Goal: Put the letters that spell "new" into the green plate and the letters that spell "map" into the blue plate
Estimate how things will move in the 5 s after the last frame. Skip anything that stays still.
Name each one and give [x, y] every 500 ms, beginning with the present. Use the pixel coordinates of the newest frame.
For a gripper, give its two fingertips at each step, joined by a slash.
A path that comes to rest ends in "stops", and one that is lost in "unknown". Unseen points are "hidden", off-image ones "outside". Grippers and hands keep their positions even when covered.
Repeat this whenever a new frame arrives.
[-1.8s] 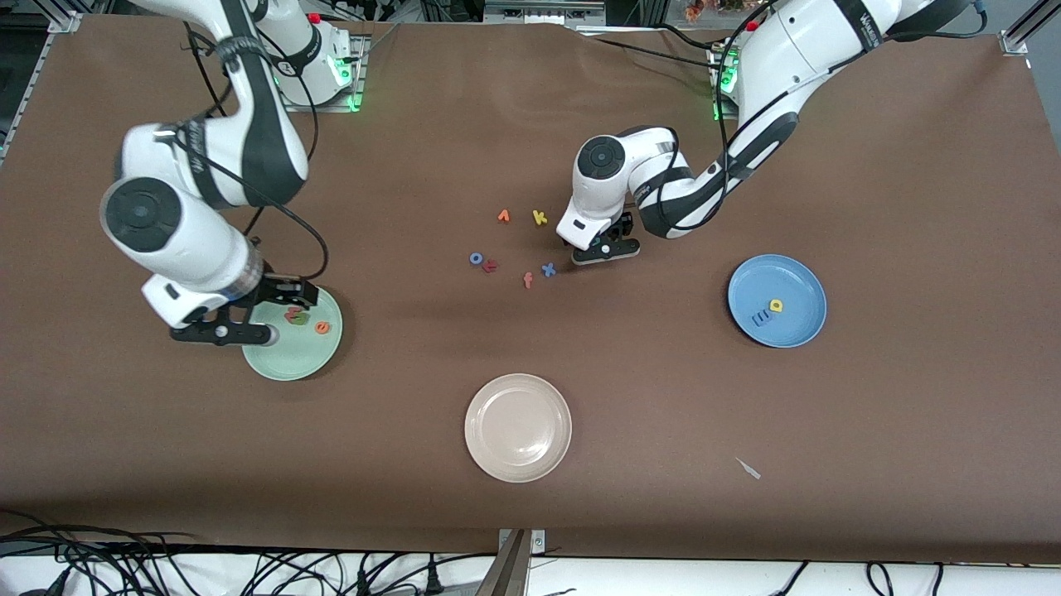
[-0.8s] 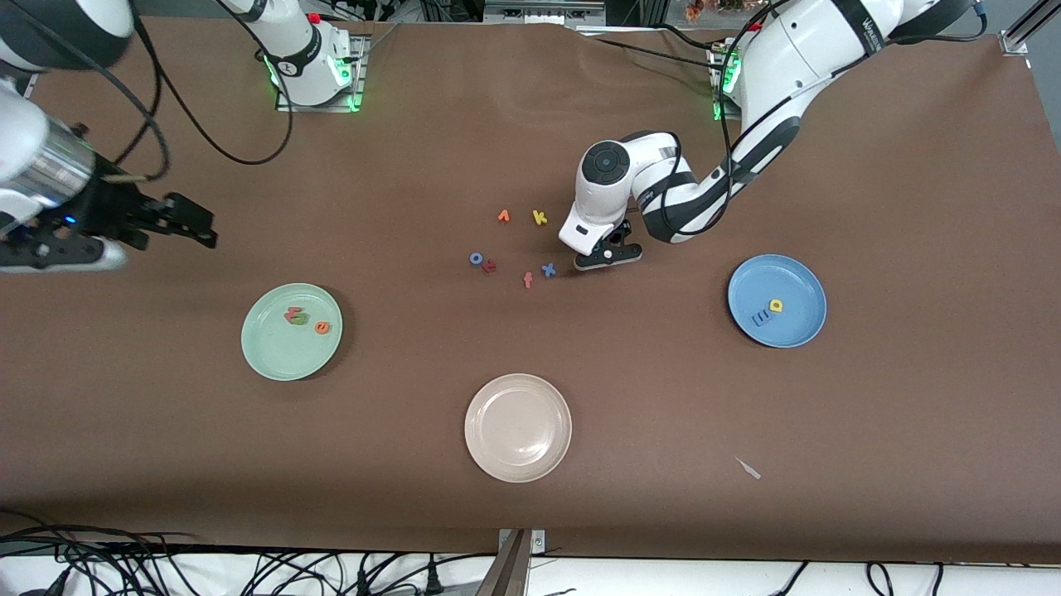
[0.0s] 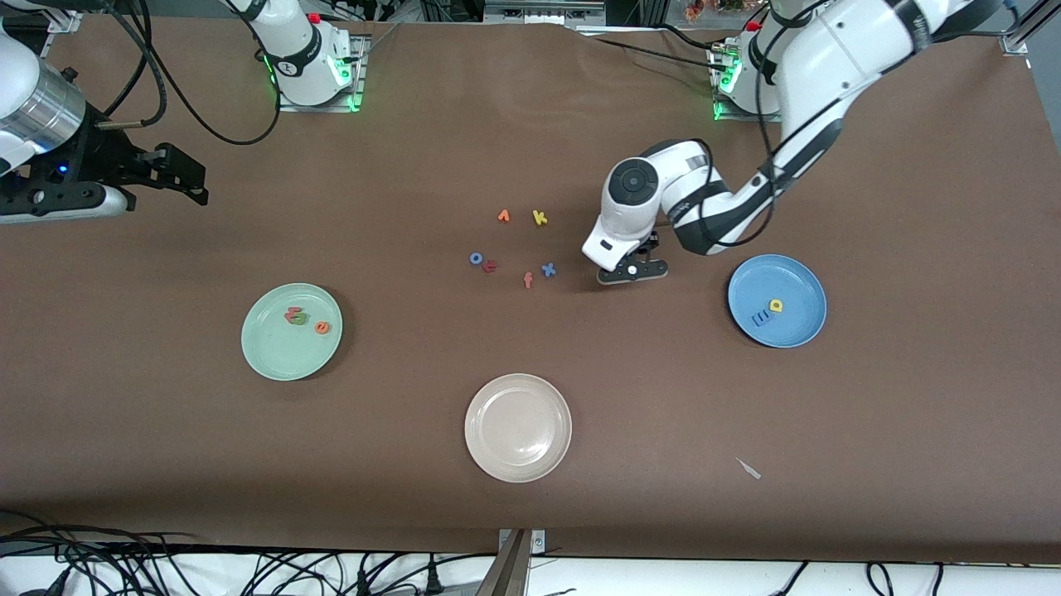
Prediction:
robot's left gripper: [612, 257]/[625, 255] [695, 265]/[709, 265] [759, 275]/[773, 278] [793, 285]/[822, 291] [800, 283]/[847, 291] [827, 279]/[876, 283] [850, 273]/[901, 266] [857, 242]/[911, 229] [875, 216]/[934, 202] [876, 181]/[935, 168] [881, 176]/[943, 165]

